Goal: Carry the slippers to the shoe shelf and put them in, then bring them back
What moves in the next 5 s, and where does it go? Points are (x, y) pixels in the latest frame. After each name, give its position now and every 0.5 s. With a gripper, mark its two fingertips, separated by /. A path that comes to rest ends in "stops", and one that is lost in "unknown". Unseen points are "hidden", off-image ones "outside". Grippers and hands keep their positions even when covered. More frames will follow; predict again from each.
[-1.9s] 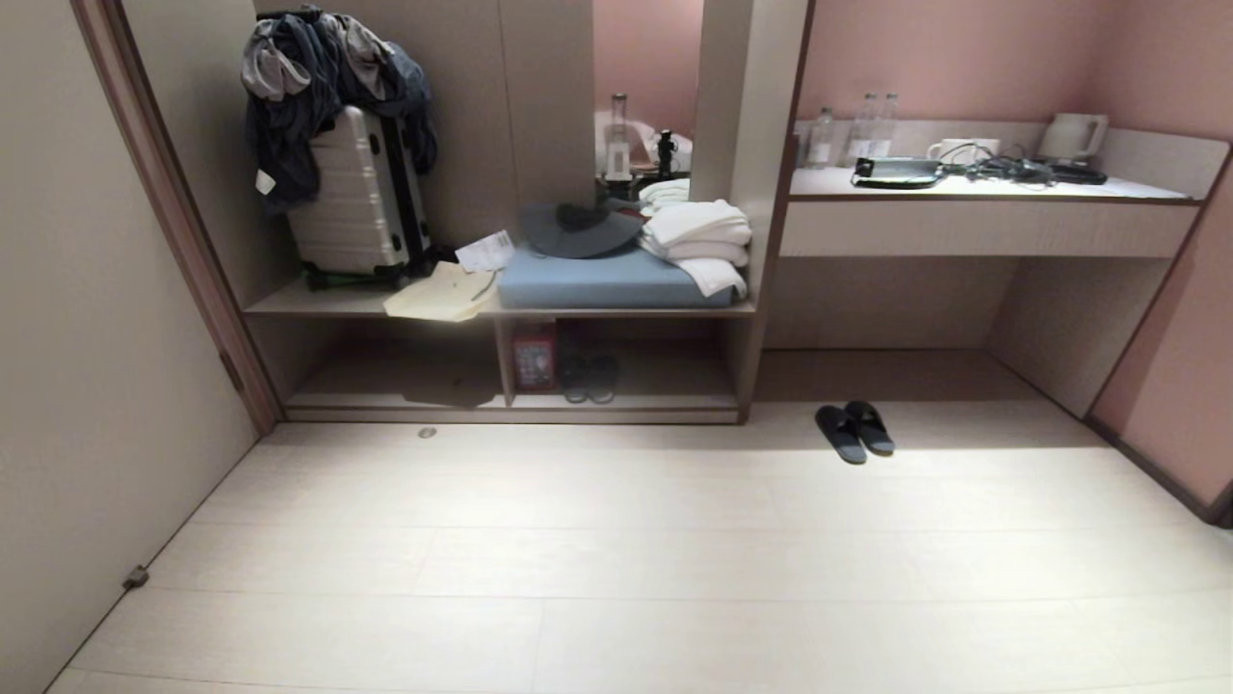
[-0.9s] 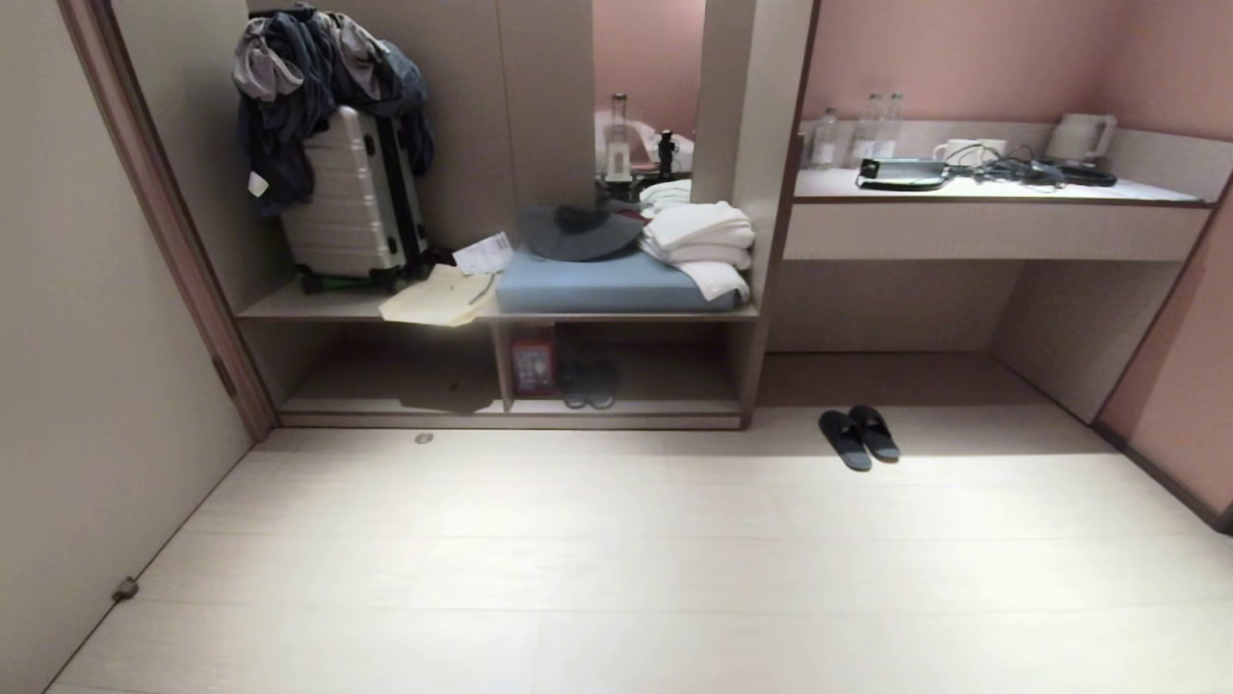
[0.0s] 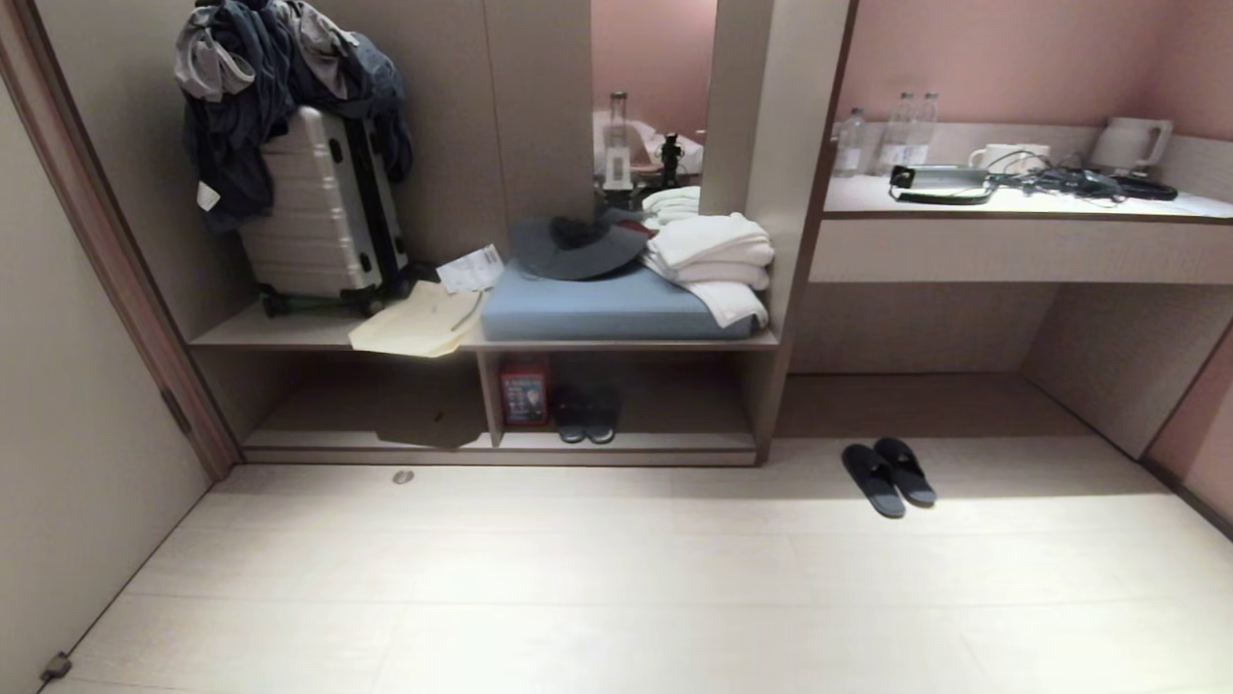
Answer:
dark grey slipper: (873, 480) (890, 507) (911, 538) (932, 568) (958, 606) (972, 627) (967, 639) (927, 641) (884, 644) (839, 646) (796, 647)
dark grey slipper: (906, 472) (924, 498) (947, 527) (970, 557) (996, 591) (1012, 611) (1007, 622) (970, 626) (930, 630) (889, 634) (846, 636)

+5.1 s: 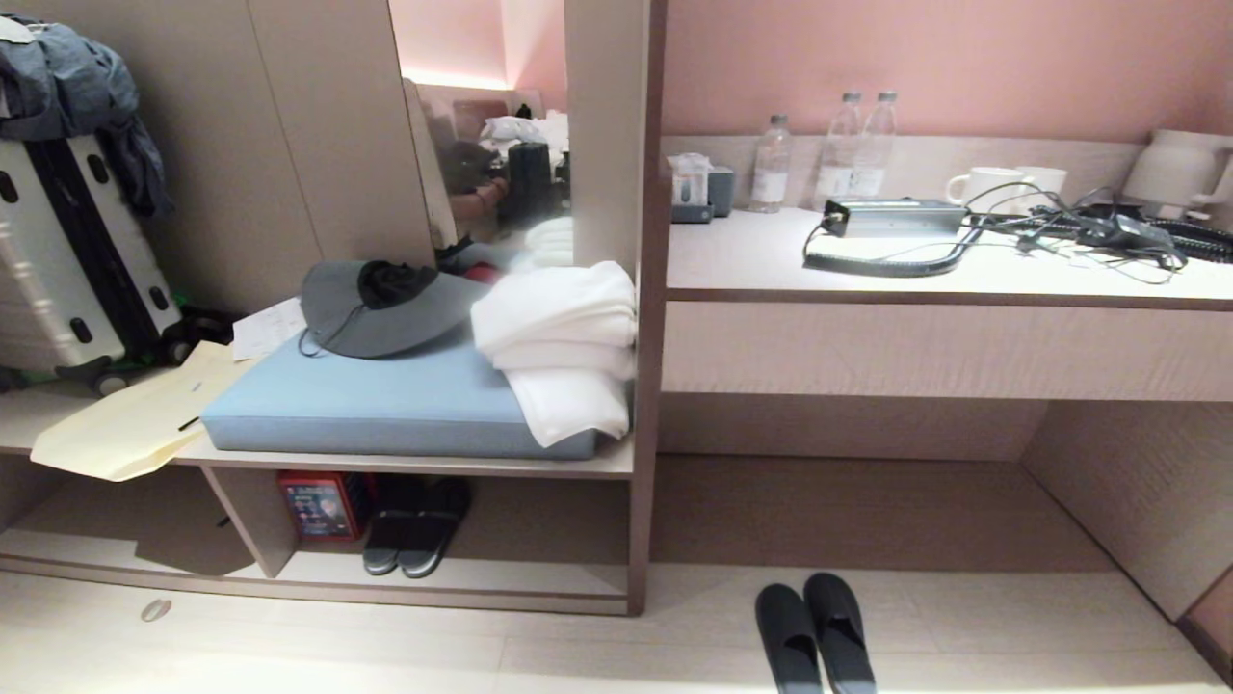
dark grey slipper: (790, 648) (751, 651) (746, 646) (746, 622) (747, 592) (750, 563) (754, 535) (759, 507) (766, 480) (775, 454) (785, 428)
dark grey slipper: (840, 636) (803, 640) (798, 634) (798, 607) (801, 577) (804, 547) (809, 519) (817, 492) (827, 465) (838, 438) (854, 411)

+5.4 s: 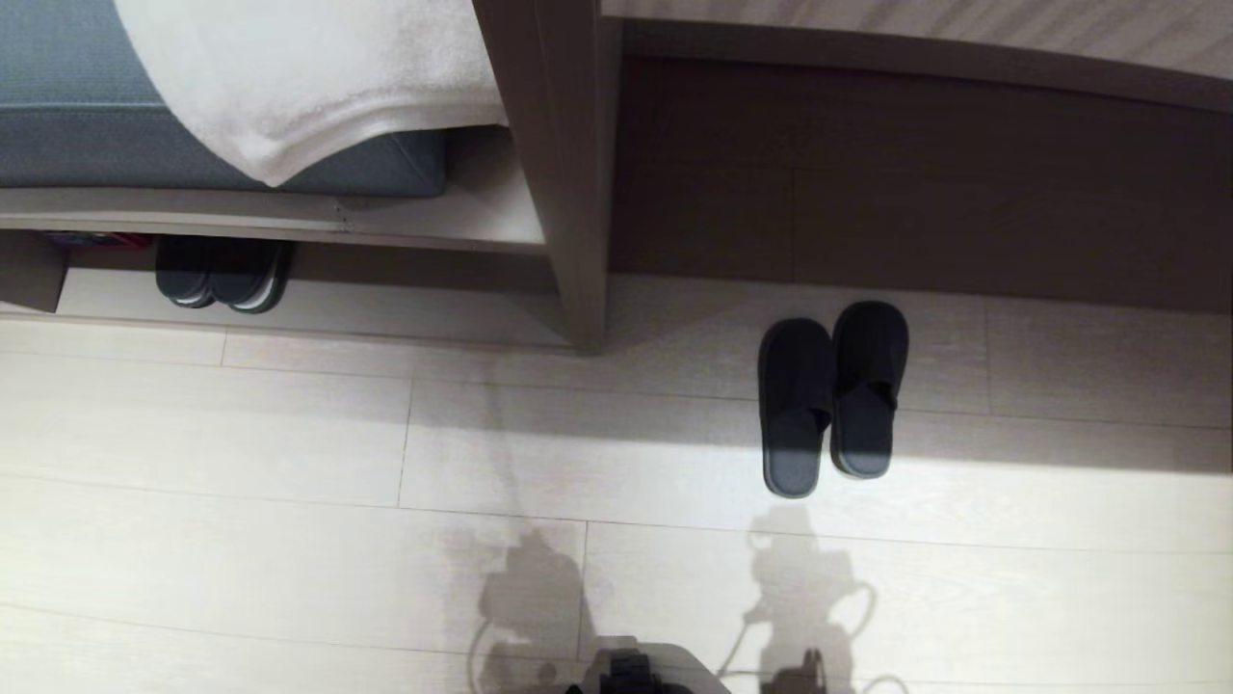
dark grey slipper: (794, 407) (811, 381) (830, 355) (838, 347) stops
dark grey slipper: (867, 389) (892, 361) (919, 334) (929, 324) stops
robot's right gripper: outside outside outside outside outside outside (1043, 392)/(1046, 391) (926, 385)/(937, 381) (884, 387)/(939, 366) (870, 358)/(947, 340) (858, 348)/(939, 336)

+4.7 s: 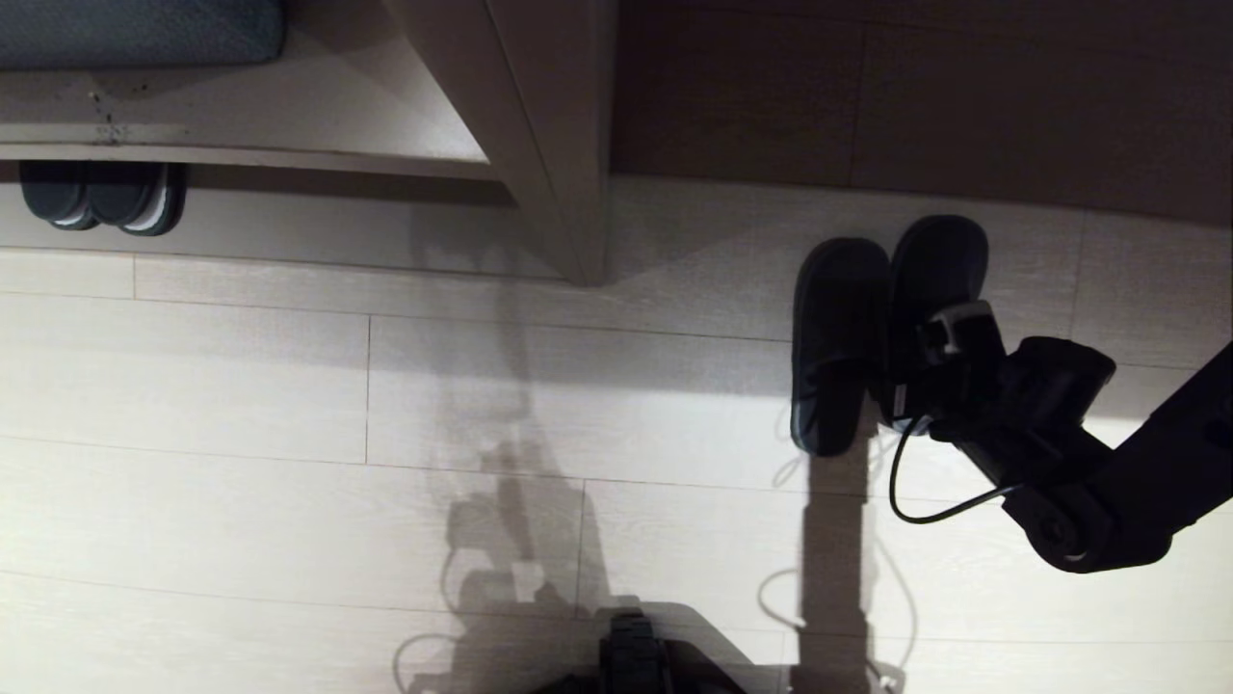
dark grey slipper: (838, 347) (838, 346) (838, 333) (836, 325) (829, 312) (829, 307) (833, 309) (856, 341) (929, 382) (1041, 464) (1139, 549)
dark grey slipper: (929, 324) (929, 324) (930, 320) (931, 318) (929, 314) (929, 303) (926, 295) (937, 322) (1019, 353) (1137, 420) (1213, 504)
robot's right gripper: (864, 358)/(943, 342) (858, 336)/(942, 325) (856, 316)/(941, 310) (846, 311)/(928, 308) (839, 299)/(919, 298) (842, 279)/(906, 277) (867, 285)/(870, 285) (887, 301)/(890, 301) (958, 329)/(961, 328) (1059, 391)/(1063, 390) outside

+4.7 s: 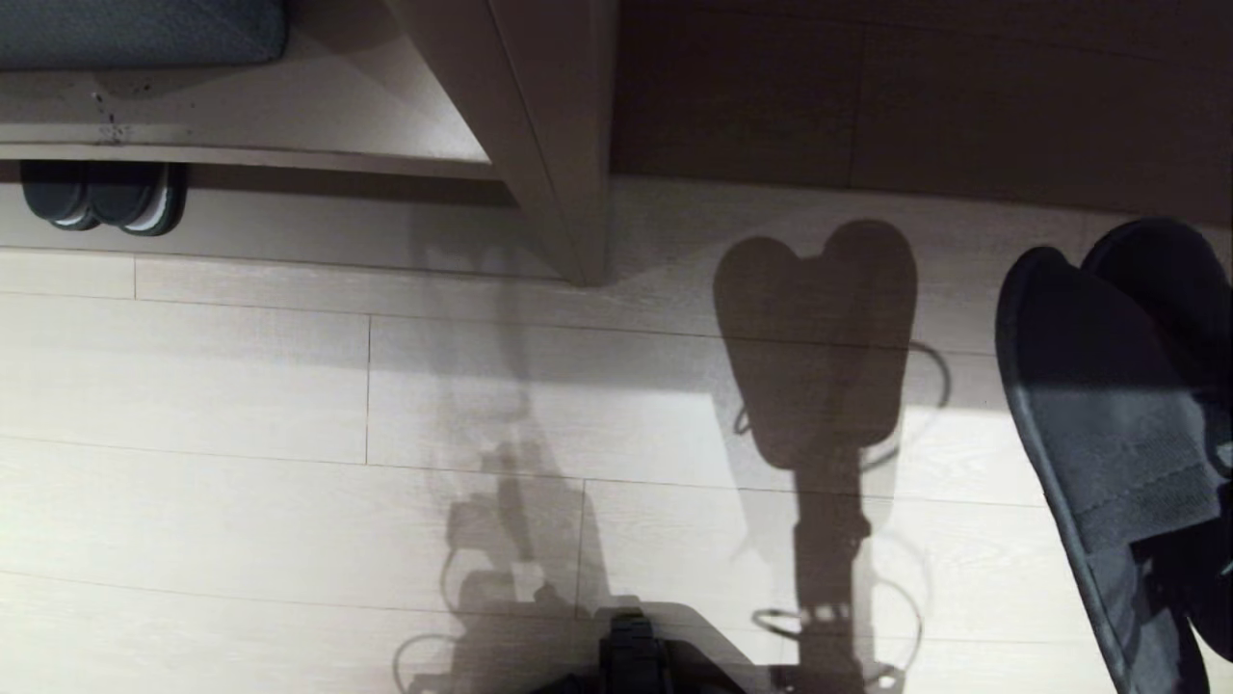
dark grey slipper: (1112, 501) (1162, 592) (1213, 682) (1209, 692) stops
dark grey slipper: (1206, 447) (1219, 554) (1231, 660) (1231, 691) stops
robot's right gripper: (1127, 406)/(1131, 405) outside outside outside stops

